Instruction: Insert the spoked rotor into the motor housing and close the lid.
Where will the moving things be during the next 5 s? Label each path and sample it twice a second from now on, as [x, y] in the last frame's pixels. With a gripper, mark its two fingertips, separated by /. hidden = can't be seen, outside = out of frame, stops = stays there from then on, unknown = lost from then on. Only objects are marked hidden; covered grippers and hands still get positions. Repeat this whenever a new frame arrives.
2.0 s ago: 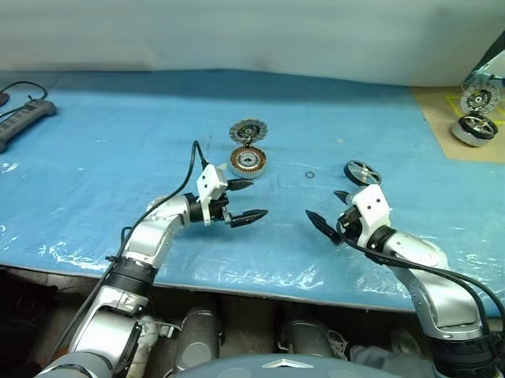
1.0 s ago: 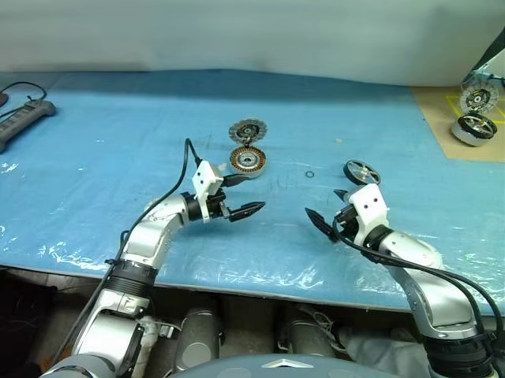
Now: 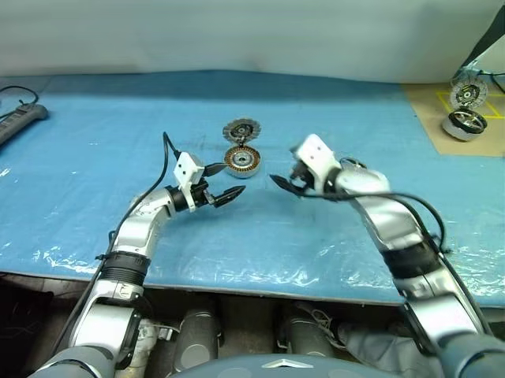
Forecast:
motor housing with copper windings: [243, 161] [243, 161] [243, 161] [253, 167] [268, 184] [267, 186] [267, 185] [267, 185] [267, 187] [275, 193] [275, 191]
round grey motor lid: [242, 130] [245, 128] [243, 130] [250, 138] [264, 153] [264, 157] [261, 155] [261, 155] [264, 158] [275, 161] [276, 159]
left gripper: [228, 165]/[245, 187] [212, 182]/[233, 201] [215, 183]/[235, 202] [228, 182]/[249, 202] [235, 184]/[255, 206] [239, 182]/[257, 205] [240, 186]/[256, 210] [238, 190]/[256, 213] [242, 191]/[260, 215] [246, 195]/[264, 220] [248, 195]/[265, 220]
right gripper: [270, 176]/[290, 150] [231, 179]/[243, 155] [234, 180]/[242, 161] [256, 183]/[258, 168] [273, 207]/[284, 183] [267, 196]/[274, 178] [264, 201]/[263, 169] [276, 215]/[267, 182] [275, 205]/[271, 186] [279, 211]/[278, 193] [276, 209]/[279, 190]

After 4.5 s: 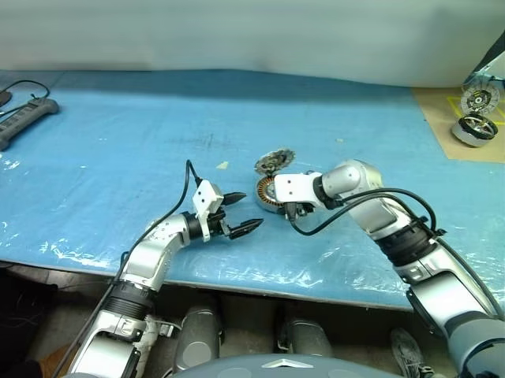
small black ring washer: [309, 174] hidden hidden [309, 174] [309, 174] [309, 174] [306, 173] hidden hidden [280, 177] [271, 186]
left gripper: [246, 195]/[264, 220] [248, 195]/[265, 220] [250, 195]/[267, 221] [249, 187]/[267, 213] [246, 182]/[264, 208] [240, 187]/[260, 211] [236, 188]/[258, 209] [235, 186]/[258, 207] [237, 189]/[260, 210] [241, 191]/[264, 213] [238, 194]/[261, 215]
right gripper: [279, 211]/[278, 193] [276, 209]/[279, 190] [273, 207]/[280, 186] [296, 205]/[314, 180] [306, 185]/[325, 181] [295, 178]/[309, 175] [292, 175]/[303, 174] [294, 178]/[301, 175] [309, 180]/[311, 178] [279, 178]/[283, 173] [271, 187]/[275, 183]

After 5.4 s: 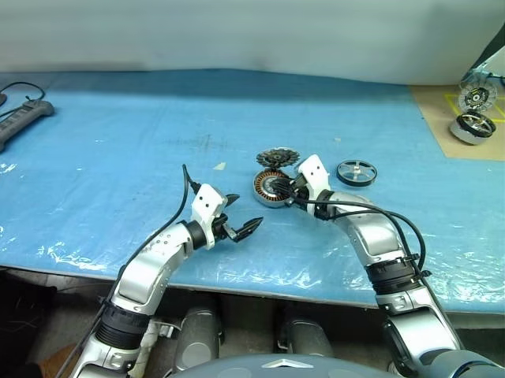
left gripper: [240, 196]/[263, 217] [241, 196]/[264, 218] [241, 197]/[264, 219] [241, 198]/[264, 220] [241, 199]/[264, 222] [241, 200]/[264, 223] [244, 202]/[267, 225] stops
right gripper: [270, 185]/[274, 180] [268, 185]/[272, 181] [268, 182]/[273, 178] [268, 179]/[273, 175] [269, 183]/[273, 180] [269, 188]/[272, 184] [268, 186]/[272, 183] [267, 183]/[271, 180] [264, 173]/[269, 169] [267, 180]/[271, 177] [300, 175]/[309, 170]

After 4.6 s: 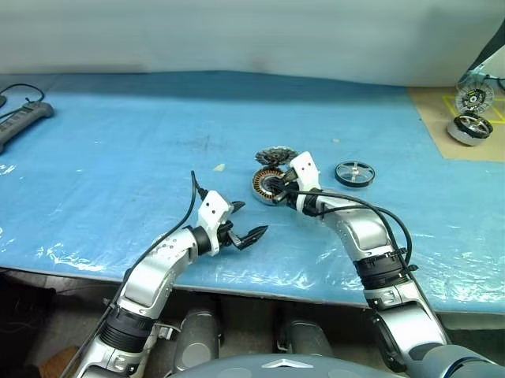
spoked rotor: [355, 174] [355, 174] [355, 174] [356, 175] [358, 176] [359, 178] [346, 185] [334, 192] [333, 192] [334, 192] [338, 189]
left gripper: [245, 203]/[268, 226] [248, 203]/[271, 226] [251, 203]/[275, 225] [251, 205]/[275, 226] [251, 207]/[275, 228] [252, 207]/[275, 230] [252, 209]/[274, 233] [254, 213]/[277, 237] [256, 217]/[279, 243] stops
right gripper: [268, 183]/[272, 180] [307, 173]/[318, 168] [346, 163]/[365, 156] [345, 176]/[355, 164] [342, 183]/[348, 169] [343, 185]/[348, 171] [330, 193]/[342, 178] [319, 202]/[340, 184] [327, 187]/[351, 167] [324, 198]/[342, 171] [327, 198]/[338, 181]

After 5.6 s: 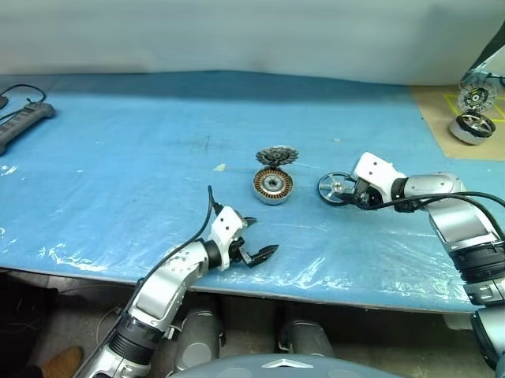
spoked rotor: [337, 189] [340, 192] [341, 191] [339, 190] [344, 192] [349, 195] [342, 194] [326, 189] [296, 177] [283, 176] [280, 179]
left gripper: [257, 220]/[279, 245] [256, 221]/[279, 246] [256, 222]/[278, 247] [256, 222]/[278, 247] [257, 222]/[279, 248] [258, 223]/[280, 249] [257, 219]/[279, 246] [253, 213]/[275, 239] [246, 204]/[268, 229] stops
right gripper: [337, 195]/[345, 179] [339, 197]/[335, 175] [338, 195]/[337, 175] [337, 191]/[341, 172] [342, 193]/[344, 179] [346, 196]/[348, 187] [339, 194]/[341, 186] [323, 188]/[326, 181] [298, 176]/[301, 171] [286, 173]/[289, 170] [284, 177]/[291, 173]

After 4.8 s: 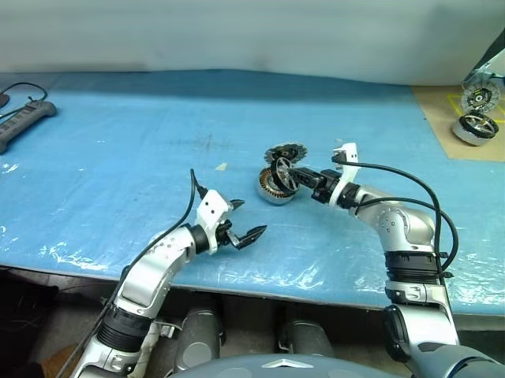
round grey motor lid: [286, 154] [277, 156] [276, 156] [279, 155] [282, 154] [286, 157] [286, 175] [284, 181] [283, 181] [281, 181] [277, 182]
spoked rotor: [285, 176] [274, 183] [274, 183] [276, 183] [280, 183] [282, 183] hidden hidden hidden hidden hidden
left gripper: [245, 202]/[267, 226] [247, 202]/[270, 228] [246, 202]/[269, 226] [228, 173]/[252, 189] [249, 129]/[268, 137] [287, 126]/[291, 129] [296, 172]/[298, 176] [301, 169]/[302, 173] [268, 182]/[269, 184] [244, 196]/[245, 199] [244, 195]/[245, 197]
right gripper: [288, 172]/[291, 169] [279, 184]/[290, 178] [268, 175]/[275, 171] [267, 181]/[271, 177] [286, 194]/[290, 191] [310, 206]/[313, 204] [320, 207]/[322, 205] [318, 183]/[321, 181] [287, 173]/[299, 166] [266, 178]/[287, 164] [266, 183]/[285, 169]

